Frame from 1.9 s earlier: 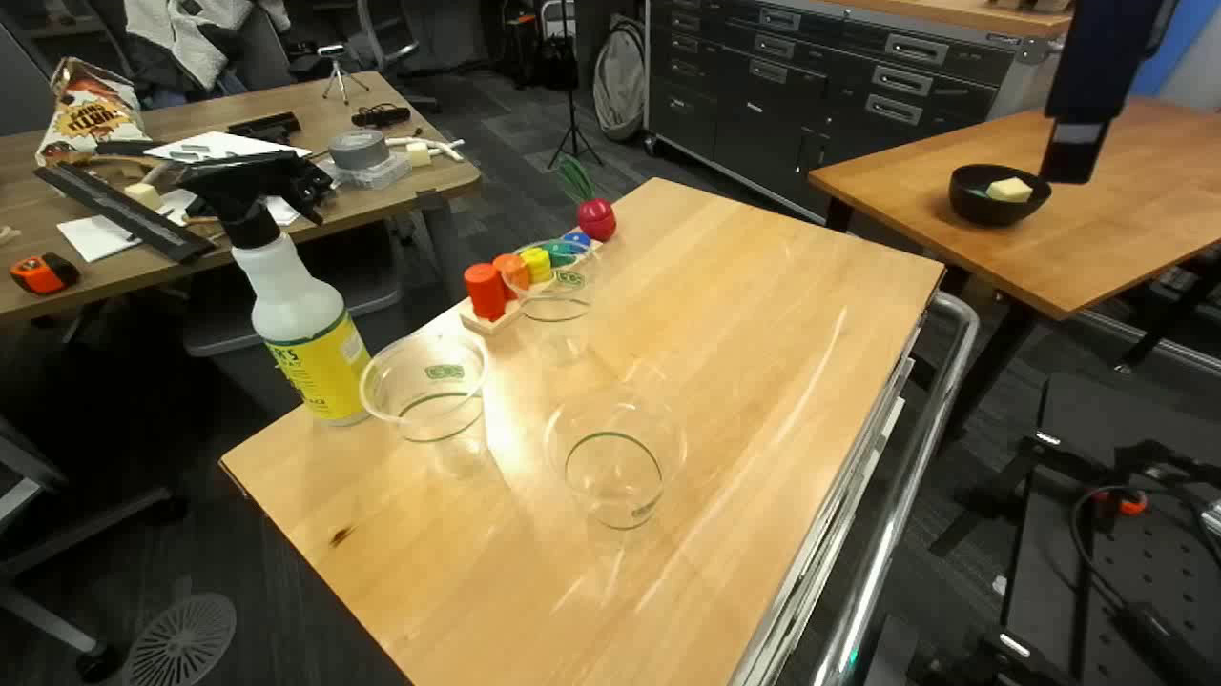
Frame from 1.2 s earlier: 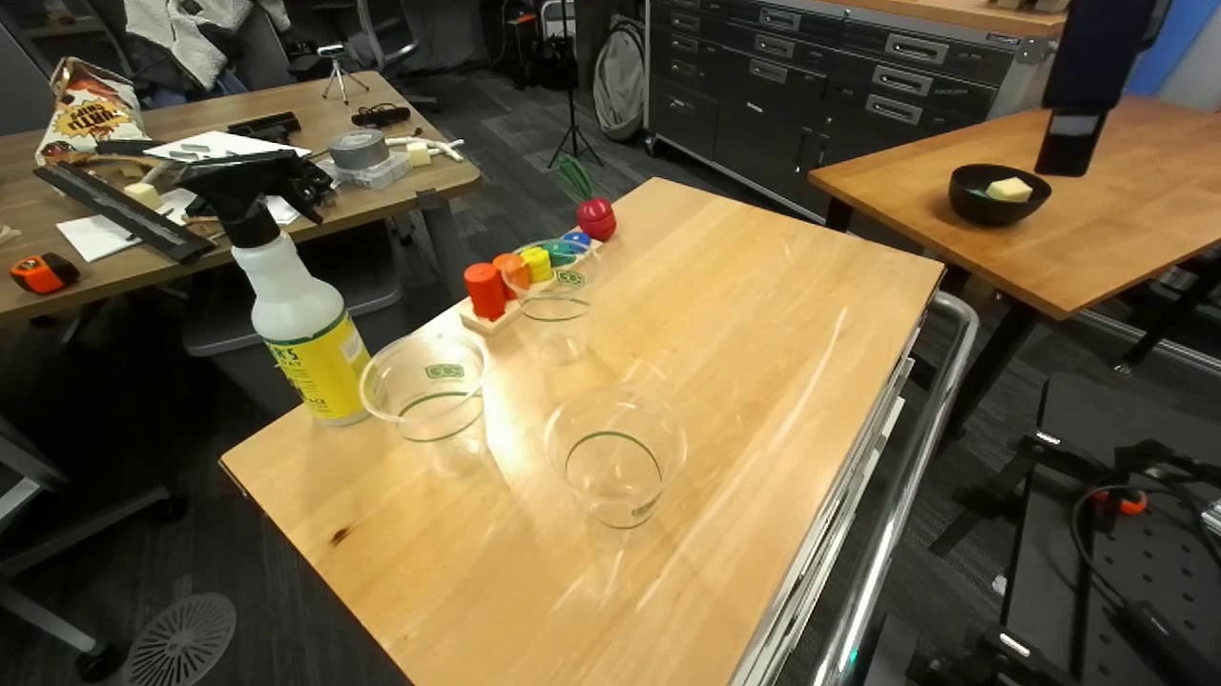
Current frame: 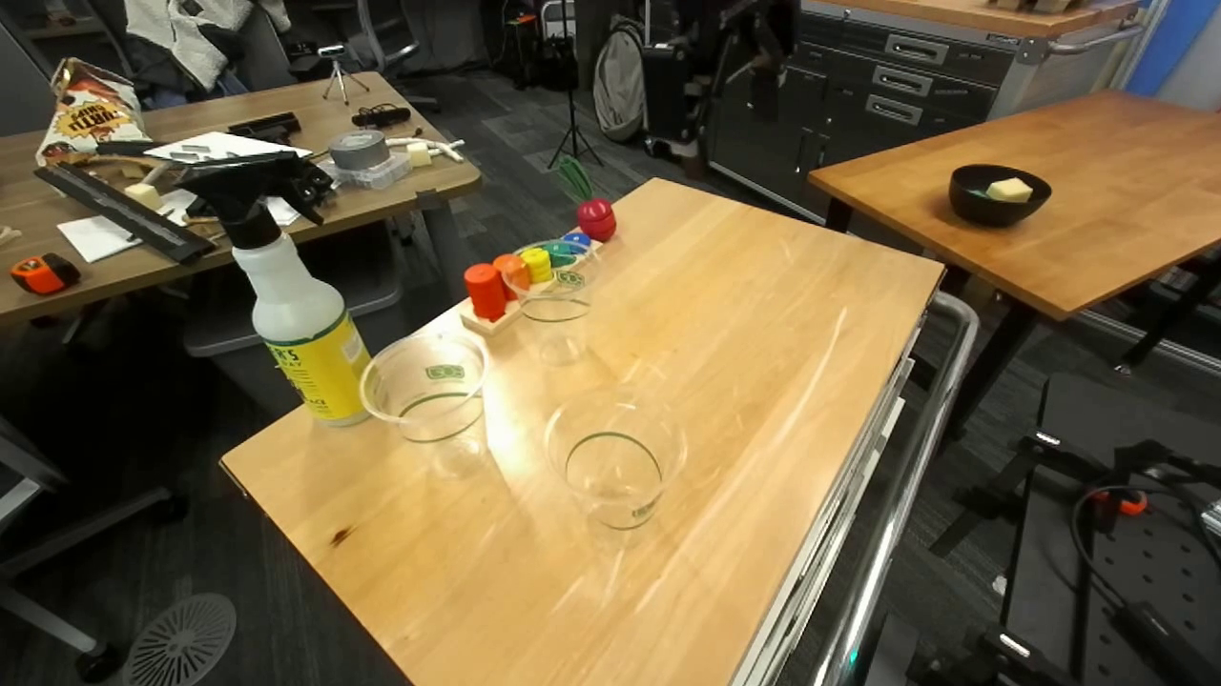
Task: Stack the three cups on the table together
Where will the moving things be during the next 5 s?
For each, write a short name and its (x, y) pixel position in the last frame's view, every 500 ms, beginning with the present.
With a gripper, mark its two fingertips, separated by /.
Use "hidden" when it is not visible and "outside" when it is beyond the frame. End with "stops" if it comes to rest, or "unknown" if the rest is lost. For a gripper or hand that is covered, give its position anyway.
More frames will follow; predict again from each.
clear plastic cup: (553, 305) (553, 305) (554, 306) (555, 307) (560, 292) (567, 240) (577, 161) (597, 183) (623, 275) (632, 351) (622, 409)
gripper: (763, 126)/(701, 180) (660, 176)/(594, 218) (632, 234)/(569, 270) (622, 282)/(586, 305) (596, 268)/(592, 270) (611, 236)/(606, 238) (619, 92)/(613, 93) (664, 148)/(659, 150) (681, 255)/(677, 257) (665, 310)/(661, 313) (662, 359)/(658, 362)

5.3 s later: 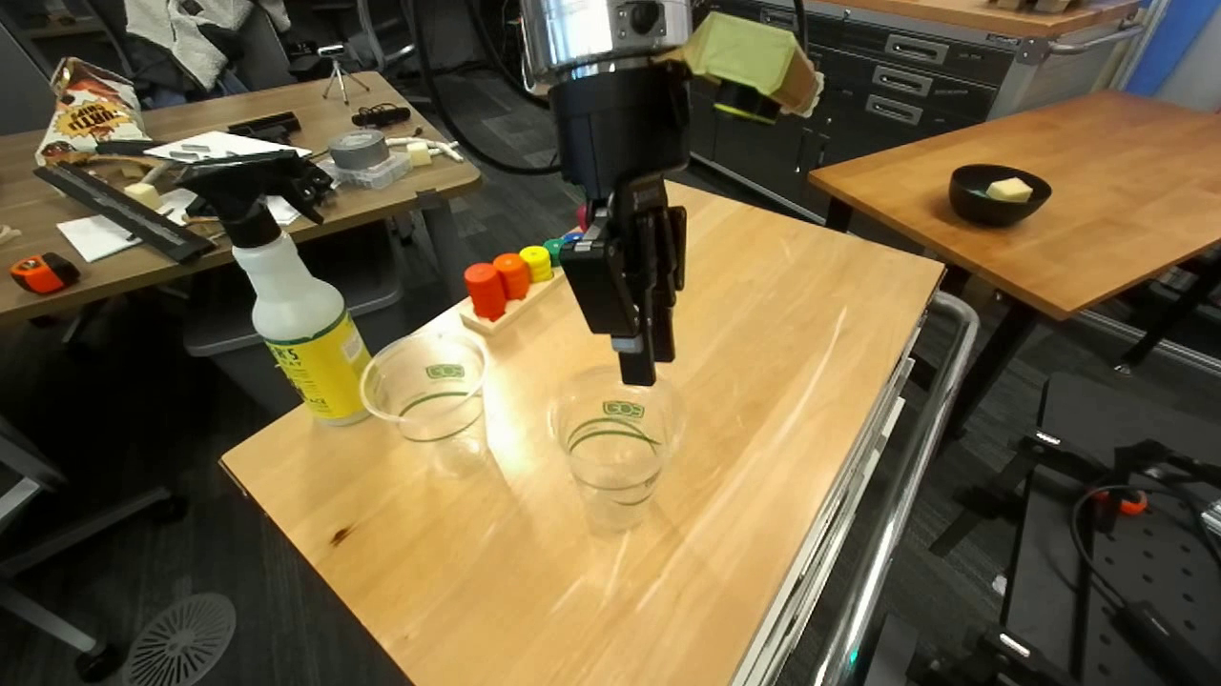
clear plastic cup: (616, 440) (616, 446) (616, 446) (615, 446) (597, 406) (570, 345) (543, 285) (491, 273) (430, 280) (374, 288) (398, 321)
clear plastic cup: (616, 457) (616, 457) (616, 457) (616, 457) (599, 418) (573, 358) (547, 298) (495, 286) (435, 292) (380, 300) (404, 332)
gripper: (660, 366)/(644, 386) (661, 339)/(627, 394) (667, 345)/(640, 408) (662, 374)/(639, 431) (660, 398)/(652, 416) (665, 395)/(662, 399) (616, 281)/(612, 285) (521, 205)/(515, 208) (444, 253)/(438, 256) (431, 258)/(424, 261) (448, 295)/(442, 298)

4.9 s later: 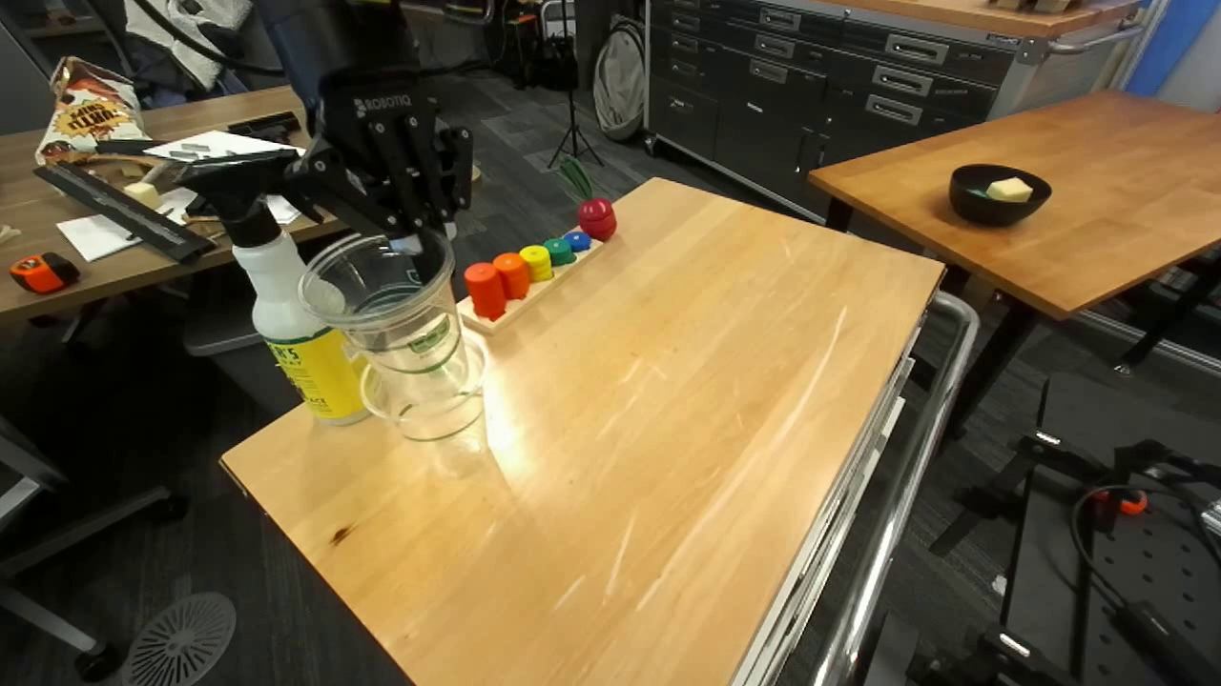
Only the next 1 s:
clear plastic cup: (393, 314) (412, 341) (439, 368)
clear plastic cup: (399, 326) (417, 350) (441, 375)
gripper: (447, 283)/(441, 286) (459, 309)/(454, 312) (476, 285)/(432, 307)

